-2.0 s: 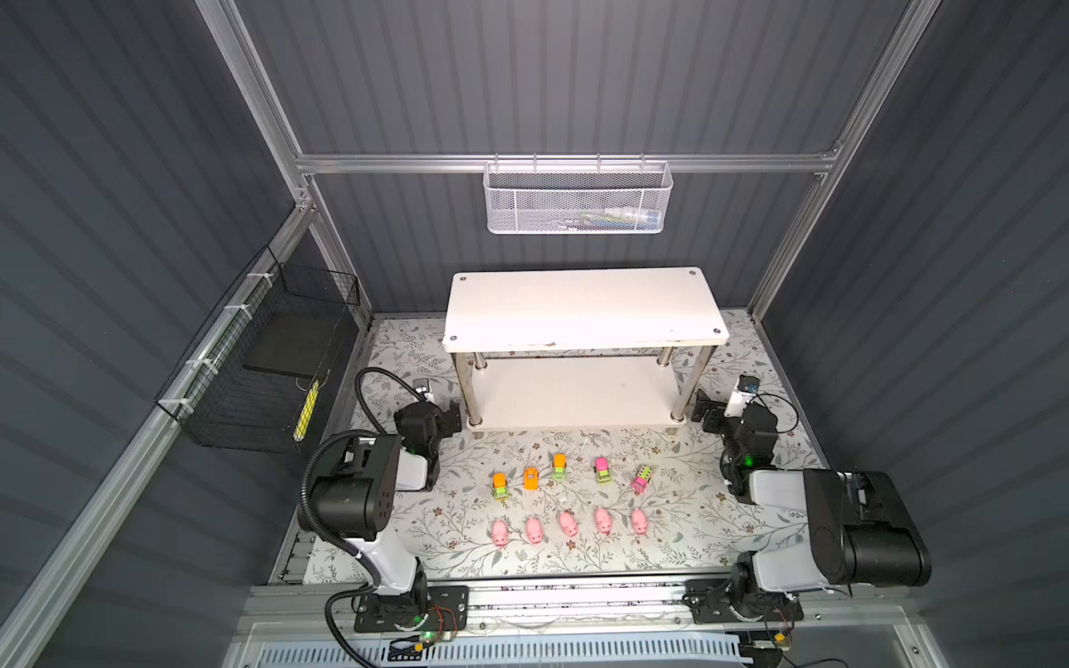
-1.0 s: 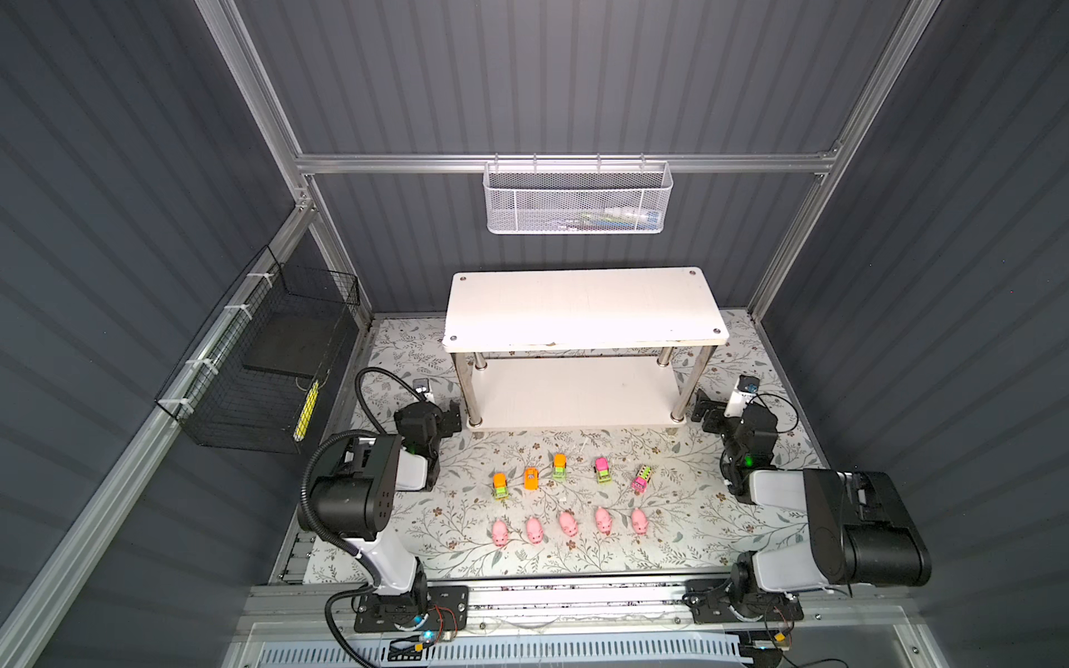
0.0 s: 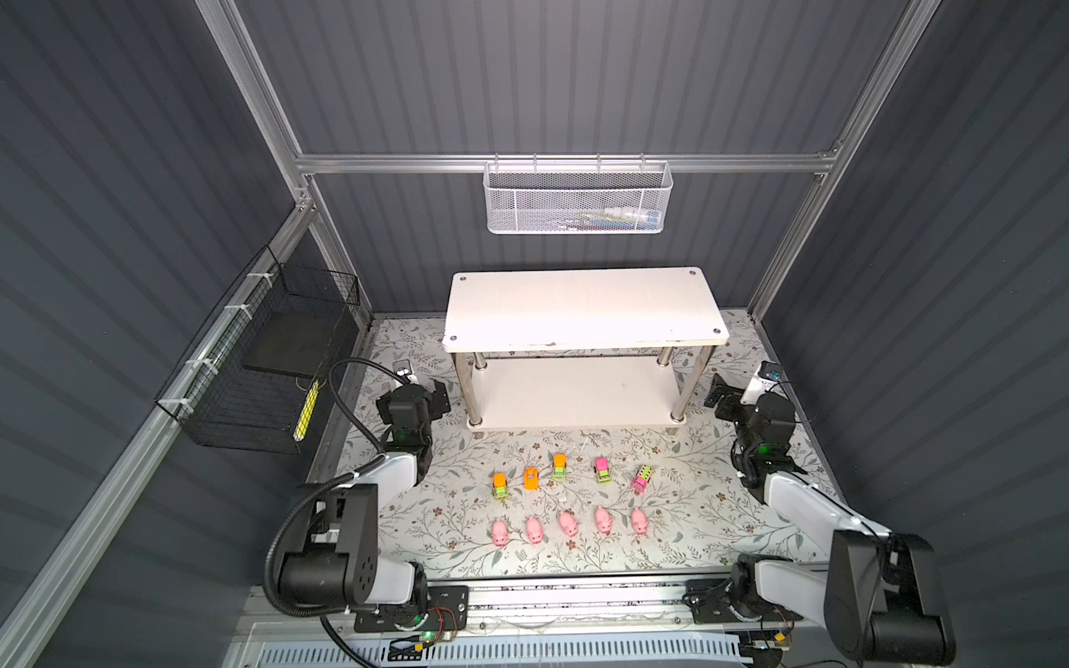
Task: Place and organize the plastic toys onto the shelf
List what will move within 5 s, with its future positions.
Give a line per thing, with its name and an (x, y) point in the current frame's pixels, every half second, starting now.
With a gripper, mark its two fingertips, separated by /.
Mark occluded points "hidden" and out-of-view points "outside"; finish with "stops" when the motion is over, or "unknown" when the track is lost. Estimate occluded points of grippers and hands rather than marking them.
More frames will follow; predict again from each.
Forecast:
robot's left gripper: (394, 392)/(436, 383) (406, 415)/(448, 402) (405, 428)/(446, 412) stops
robot's right gripper: (714, 376)/(757, 386) (718, 397)/(757, 415) (669, 438)/(703, 454) (639, 443)/(666, 454) (637, 464)/(661, 473) (632, 469)/(654, 477) (634, 469)/(647, 473) (634, 470)/(649, 474) (639, 464)/(651, 466) (644, 423)/(656, 423) (647, 398)/(658, 399)

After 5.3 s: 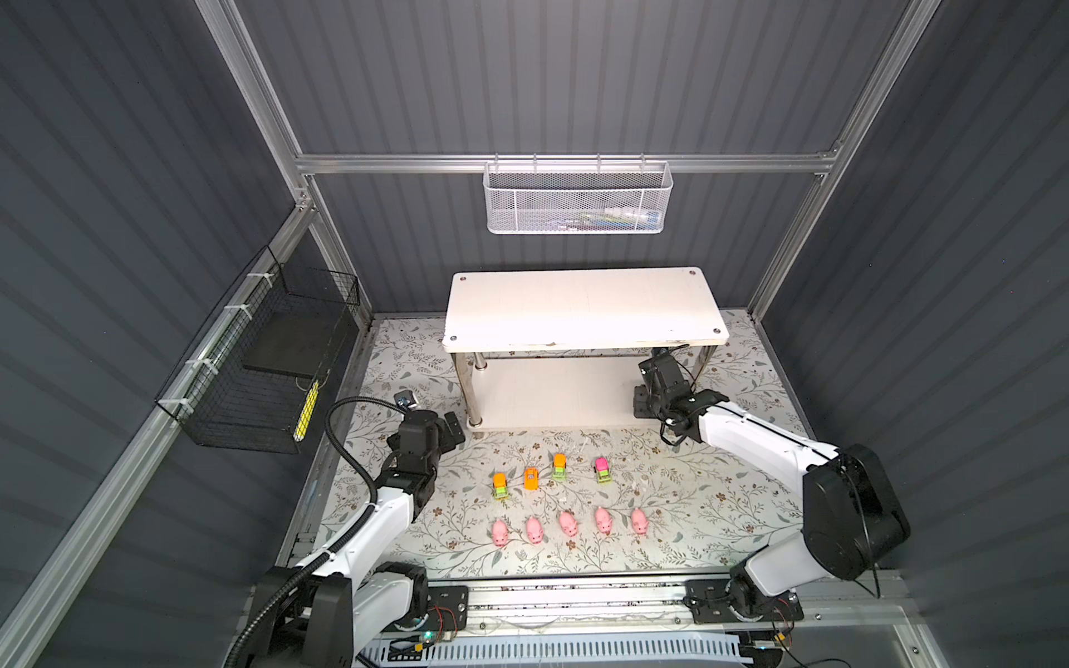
robot's right gripper: (643, 396)/(654, 396) (641, 394)/(652, 394) (637, 395)/(654, 395) (639, 386)/(663, 387) (622, 418)/(649, 415) (590, 460)/(616, 453) (583, 465)/(608, 458) (587, 467)/(606, 461) (588, 464)/(604, 459) stops

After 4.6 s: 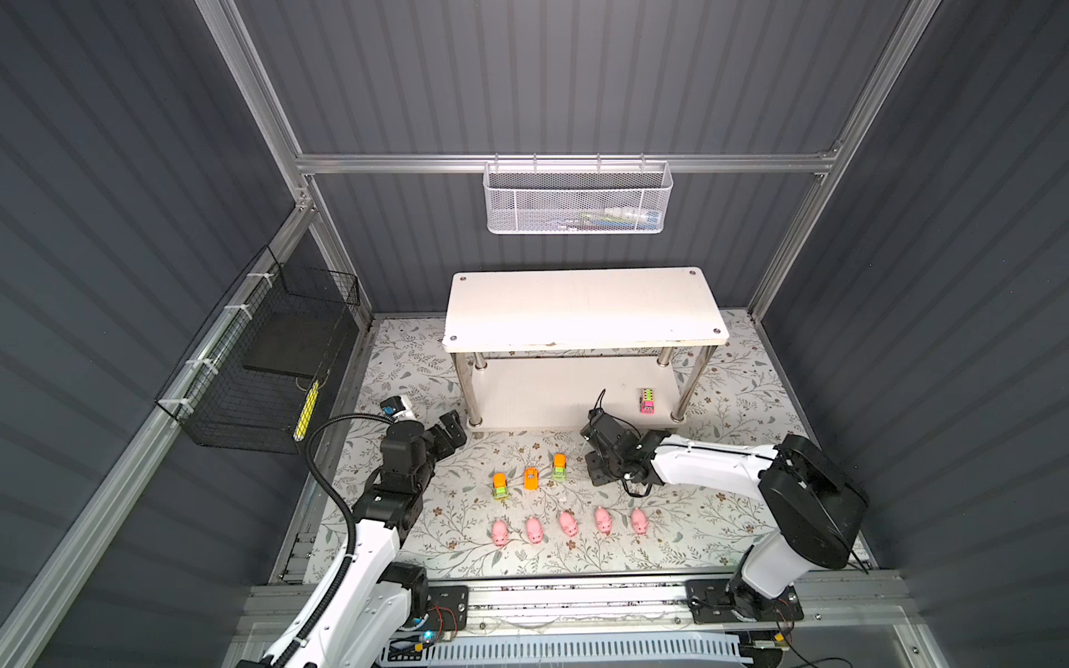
robot's right gripper: (592, 467)/(605, 463) (595, 454)/(605, 451) (606, 409)/(617, 407) (612, 394)/(623, 394) (605, 392)/(616, 392) (601, 393)/(617, 392) (606, 393)/(625, 393) (577, 424)/(597, 422) (554, 444)/(575, 439) (550, 462)/(573, 456) (544, 463)/(566, 456)

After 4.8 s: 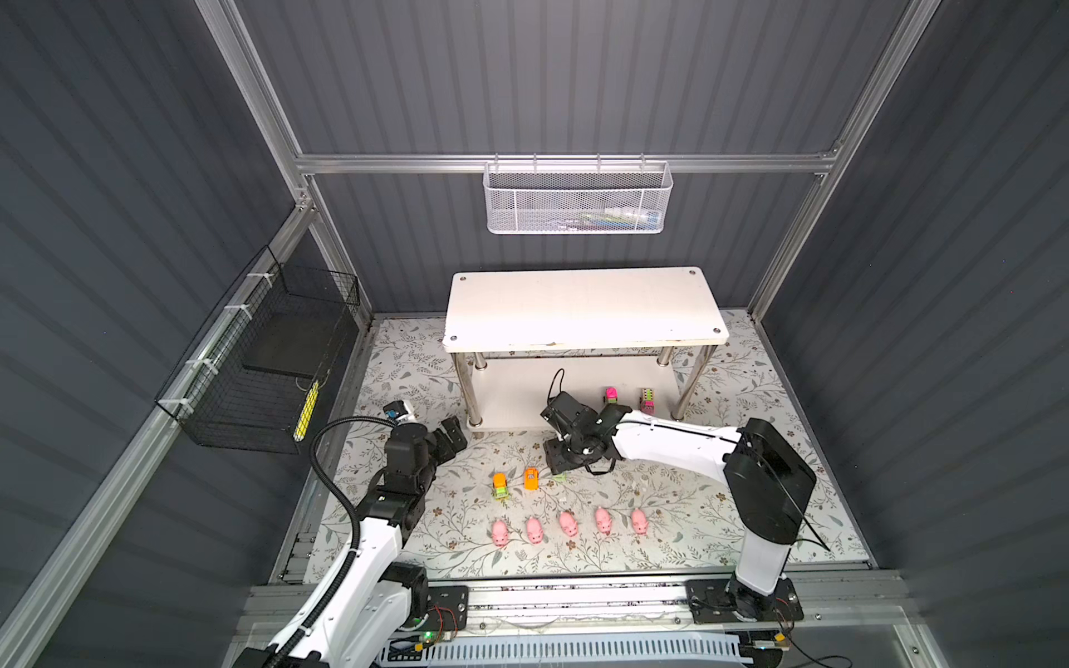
robot's right gripper: (547, 463)/(569, 456) (545, 465)/(566, 457) (547, 465)/(565, 459) (549, 464)/(563, 459) (549, 464)/(564, 459) (551, 465)/(562, 461) (557, 457)/(568, 453) (570, 425)/(582, 422) (576, 394)/(588, 392) stops

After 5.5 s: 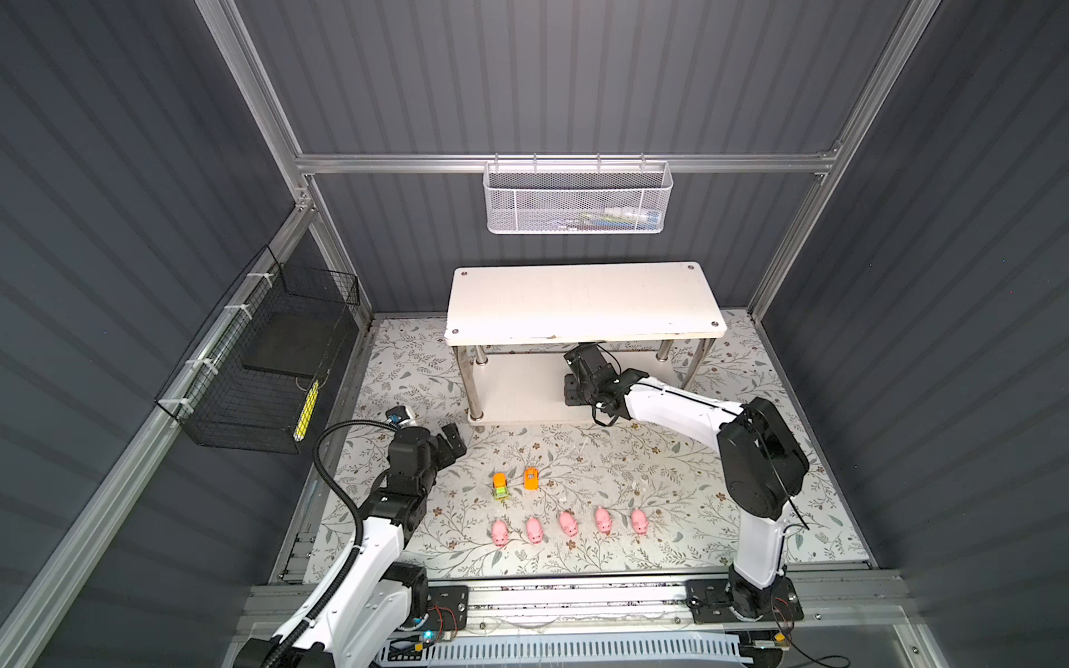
robot's left gripper: (417, 445)/(455, 426) (419, 446)/(457, 427) (453, 451)/(493, 440) (475, 470)/(510, 465) (486, 478)/(514, 474) (491, 480)/(511, 477) (494, 479)/(508, 477) (497, 475)/(509, 473) (505, 444)/(517, 443) (525, 415)/(537, 415) (542, 392)/(554, 392)
robot's right gripper: (568, 386)/(585, 385) (574, 389)/(593, 389) (582, 405)/(604, 402) (605, 406)/(630, 403) (623, 413)/(648, 411) stops

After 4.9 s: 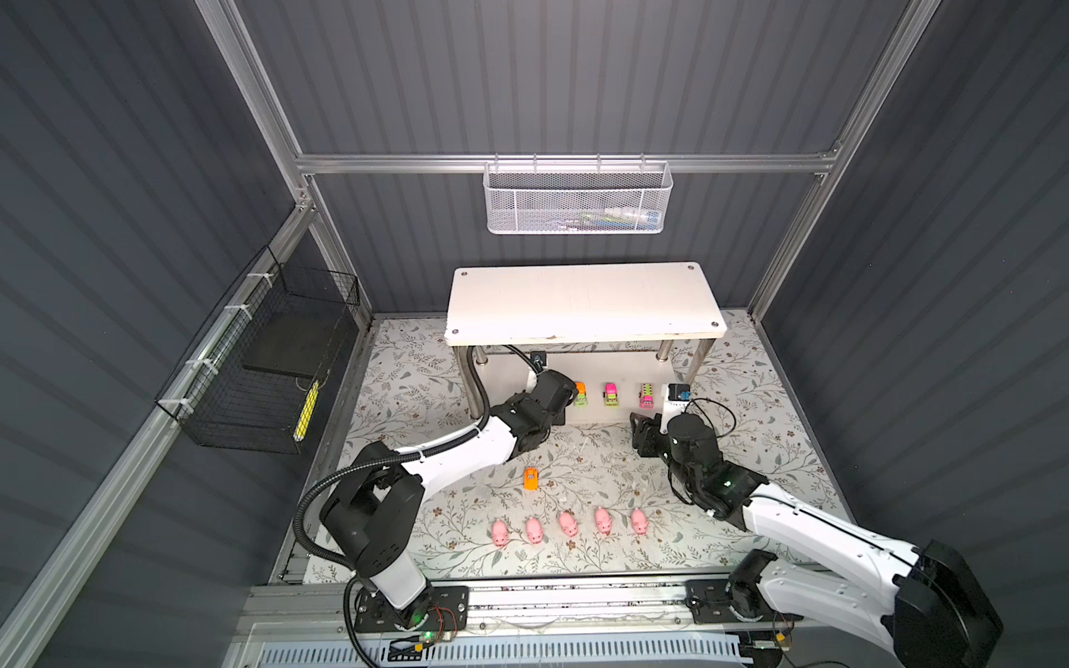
robot's left gripper: (539, 396)/(551, 396) (545, 391)/(557, 391) (544, 384)/(557, 384) (534, 386)/(550, 385) (536, 402)/(537, 402) (539, 408)/(540, 408) (544, 403)/(545, 403) (536, 398)/(537, 398) (519, 456)/(546, 455) (521, 475)/(546, 474) (521, 483)/(542, 482)

